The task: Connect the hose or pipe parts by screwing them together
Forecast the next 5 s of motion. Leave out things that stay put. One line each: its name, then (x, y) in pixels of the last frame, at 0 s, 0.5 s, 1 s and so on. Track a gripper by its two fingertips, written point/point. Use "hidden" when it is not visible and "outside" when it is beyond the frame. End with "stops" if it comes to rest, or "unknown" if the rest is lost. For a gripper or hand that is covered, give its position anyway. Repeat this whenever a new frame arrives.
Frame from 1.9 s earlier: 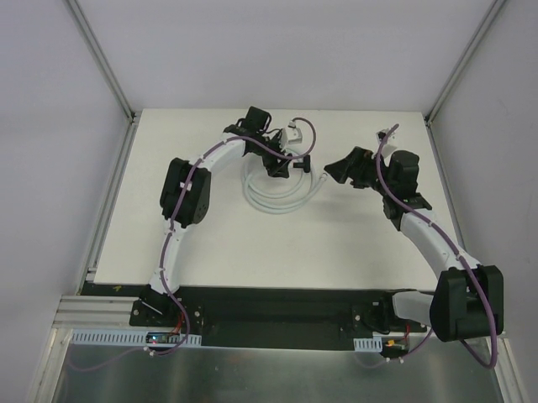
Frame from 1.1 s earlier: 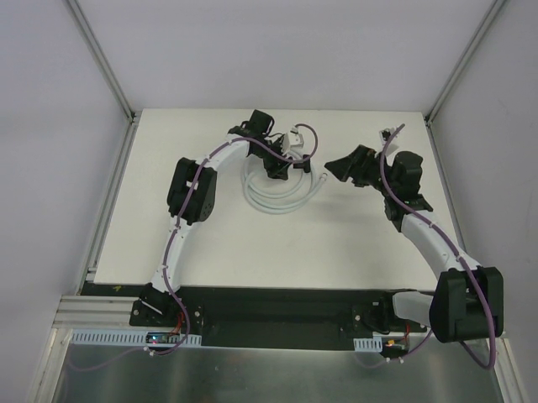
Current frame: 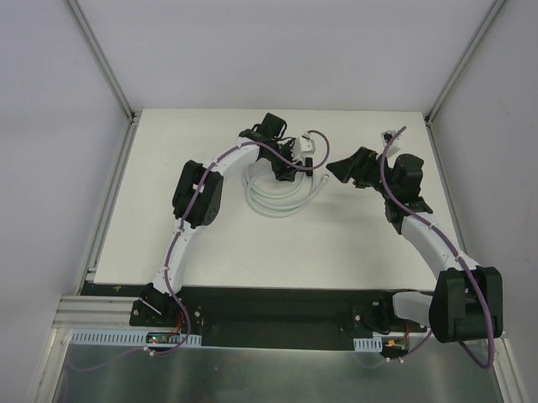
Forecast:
coiled white hose: (282, 186) (282, 191) (283, 197) (286, 205) (286, 205) (286, 205) (286, 205) (286, 203) stops
black T-shaped fitting: (307, 168) (307, 173) (308, 179) (311, 186) (311, 186) (313, 186) (312, 184) (307, 172) (300, 172) (297, 185) (297, 191)
robot's left gripper: (291, 163)/(293, 177) (292, 164)/(293, 175) (294, 179)/(295, 187) (296, 183)/(296, 195) (296, 182)/(297, 191) (298, 185)/(298, 188) (297, 184)/(298, 187) (293, 171)/(293, 175) (286, 173)/(286, 176) (283, 187)/(283, 190) (283, 191)/(283, 195)
robot's right gripper: (328, 164)/(344, 167) (335, 162)/(350, 165) (337, 167)/(352, 171) (340, 167)/(354, 171) (343, 165)/(357, 168) (346, 166)/(361, 170) (345, 169)/(361, 170) (341, 172)/(360, 152) (322, 193)/(336, 159) (312, 199)/(319, 166) (300, 209)/(301, 180)

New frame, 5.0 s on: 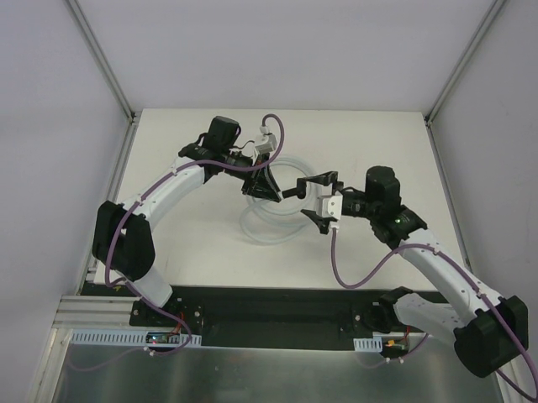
black T-shaped fitting: (297, 191) (296, 194) (295, 195) (295, 191) (295, 183) (295, 178) (295, 184) (294, 193) stops
robot's left gripper: (283, 191)/(283, 194) (283, 194)/(282, 197) (280, 195)/(280, 198) (280, 190)/(281, 194) (275, 185)/(277, 189) (275, 178)/(277, 182) (277, 184)/(279, 188) (281, 192)/(281, 197) (282, 197)/(282, 201) stops
robot's right gripper: (301, 209)/(302, 179) (299, 197)/(299, 185) (297, 199)/(298, 190) (295, 198)/(299, 191) (290, 189)/(294, 188) (291, 180)/(294, 183) (305, 191)/(313, 190) (311, 211)/(319, 182) (305, 210)/(308, 179) (297, 212)/(298, 185) (292, 197)/(293, 191)

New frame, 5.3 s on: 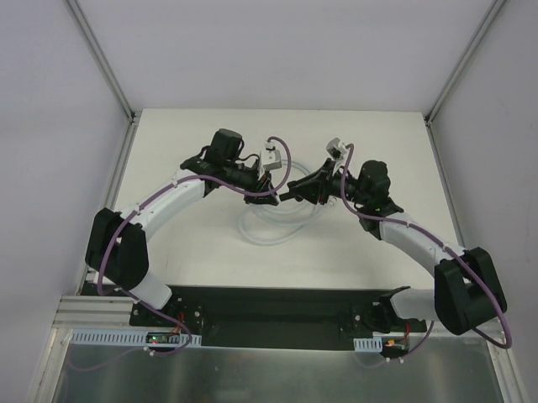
robot's right gripper: (290, 188)/(292, 184) (290, 183)/(294, 185) (306, 185)/(318, 177) (305, 211)/(312, 180) (300, 215)/(301, 183) (295, 206)/(295, 194) (290, 194)/(291, 188) (288, 184)/(290, 183) (289, 192)/(297, 188) (306, 212)/(318, 180) (307, 210)/(315, 178)

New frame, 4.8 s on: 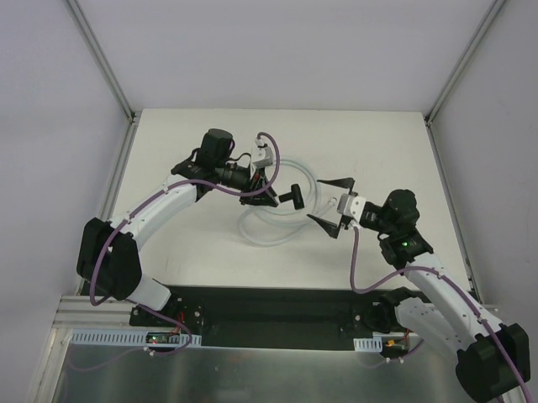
robot's left gripper: (279, 195)/(279, 199) (279, 199)/(279, 203) (279, 199)/(279, 203) (277, 196)/(277, 200) (275, 194)/(276, 198) (279, 189)/(280, 193) (283, 193)/(283, 197) (284, 199)/(284, 203) (284, 200)/(283, 204) (282, 193)/(282, 197) (287, 187)/(288, 191)
robot's right gripper: (307, 213)/(317, 181) (301, 209)/(306, 177) (293, 206)/(294, 193) (288, 199)/(291, 190) (287, 191)/(292, 188) (286, 189)/(298, 189) (305, 214)/(321, 185) (304, 210)/(312, 176) (296, 207)/(297, 195) (292, 191)/(295, 185) (300, 182)/(305, 182)

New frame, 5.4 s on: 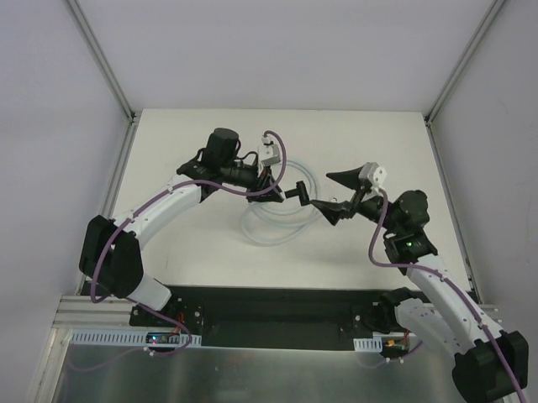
black T-shaped fitting: (299, 193) (301, 201) (300, 204) (298, 202) (298, 201) (298, 203) (298, 204) (297, 204) (297, 201) (297, 196) (295, 189)
robot's left gripper: (284, 190)/(284, 194) (286, 198)/(286, 201) (285, 202)/(285, 205) (283, 201)/(283, 204) (283, 200)/(283, 203) (282, 200)/(282, 203) (283, 200)/(282, 204) (283, 201)/(283, 204) (281, 199)/(282, 202) (281, 194)/(282, 198) (280, 188)/(281, 193)
robot's right gripper: (311, 199)/(326, 175) (304, 210)/(316, 178) (300, 207)/(309, 176) (294, 203)/(299, 186) (292, 195)/(297, 182) (300, 178)/(310, 165) (308, 203)/(318, 175) (296, 212)/(301, 185) (293, 204)/(295, 196) (293, 193)/(298, 190) (294, 182)/(302, 184)

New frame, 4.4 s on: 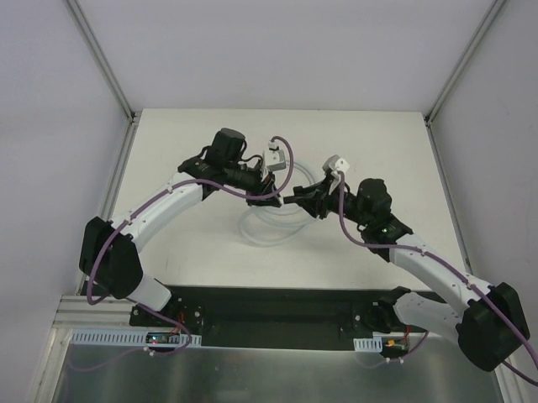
robot's left gripper: (281, 195)/(282, 199) (279, 189)/(280, 194) (277, 189)/(278, 193) (279, 198)/(279, 202) (280, 196)/(279, 200) (277, 194)/(278, 197) (278, 184)/(279, 189) (278, 190)/(279, 194) (279, 201)/(278, 205) stops
robot's right gripper: (293, 197)/(297, 192) (292, 184)/(297, 186) (312, 195)/(331, 171) (307, 205)/(320, 174) (293, 202)/(296, 187) (288, 199)/(291, 191) (291, 181)/(294, 181) (312, 183)/(326, 169) (307, 208)/(321, 175) (295, 211)/(299, 181) (289, 201)/(290, 193)

